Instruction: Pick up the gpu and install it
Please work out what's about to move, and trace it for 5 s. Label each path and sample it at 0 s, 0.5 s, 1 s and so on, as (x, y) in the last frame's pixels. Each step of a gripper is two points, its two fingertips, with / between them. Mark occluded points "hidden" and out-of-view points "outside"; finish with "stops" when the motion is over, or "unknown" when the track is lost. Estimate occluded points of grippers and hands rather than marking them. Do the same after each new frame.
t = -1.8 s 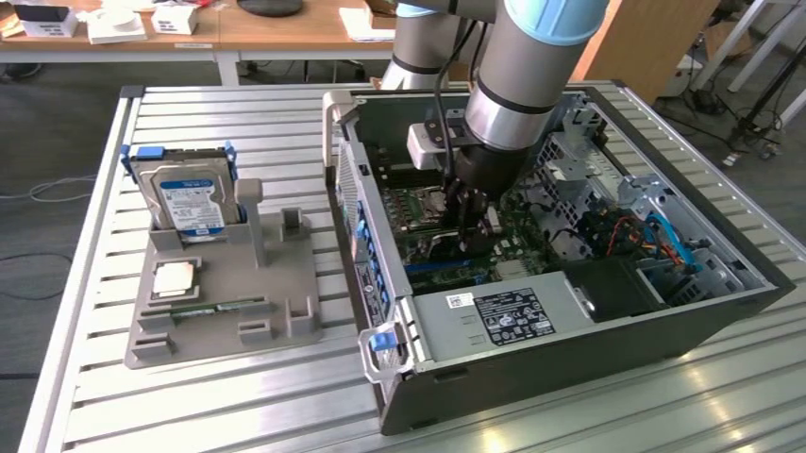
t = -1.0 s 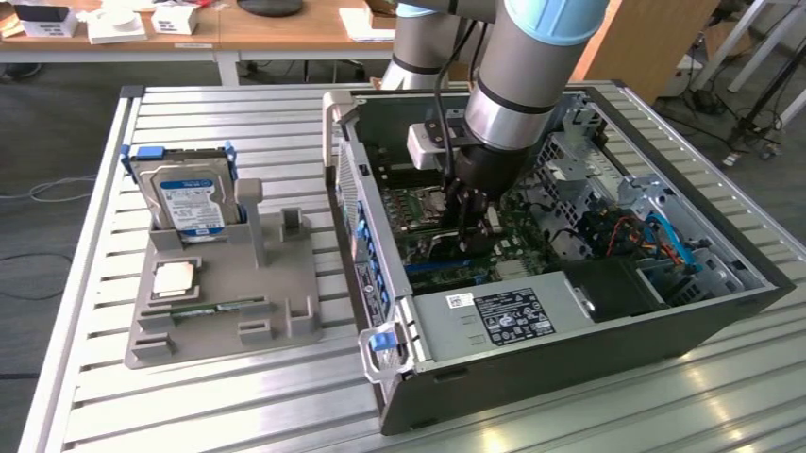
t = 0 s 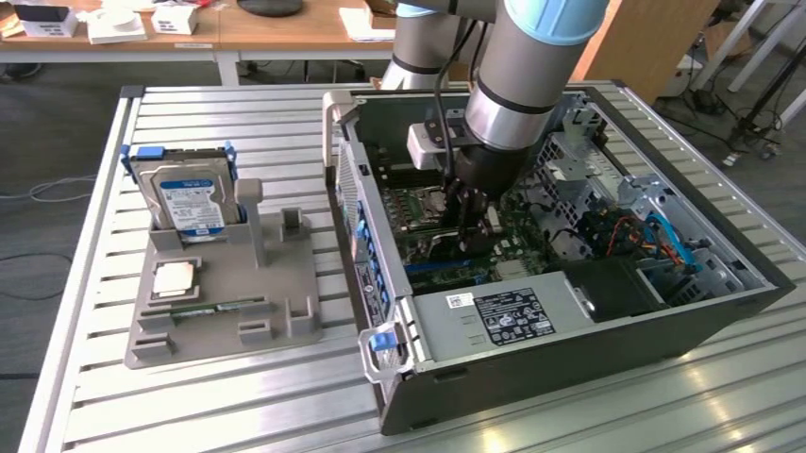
gripper: (447, 225)/(457, 251) (448, 221)/(459, 247) (451, 212)/(462, 239) (454, 201)/(466, 229) (457, 194)/(469, 221) (457, 193)/(469, 221) (457, 193)/(469, 221) (457, 194)/(468, 220) (459, 200)/(465, 215) (461, 206)/(463, 210) (462, 207)/(462, 208)

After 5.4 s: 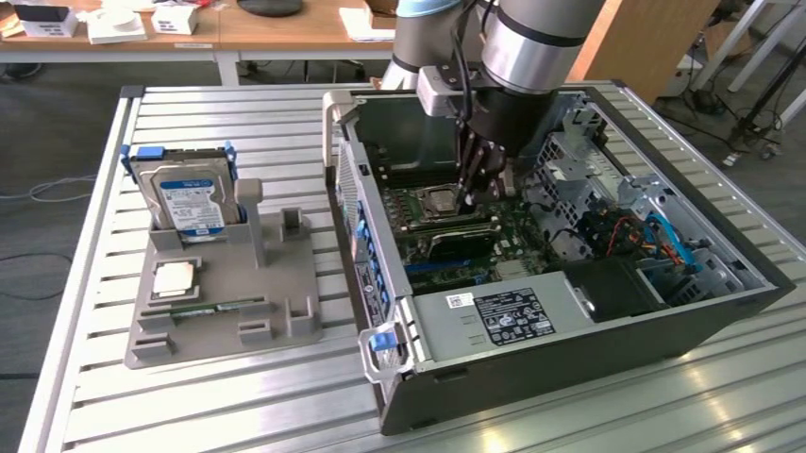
gripper: (462, 208)/(462, 208) (461, 210)/(461, 210) (460, 212)/(460, 213) (460, 214)/(460, 214) (459, 216)/(459, 217) (458, 219)/(458, 219) stops

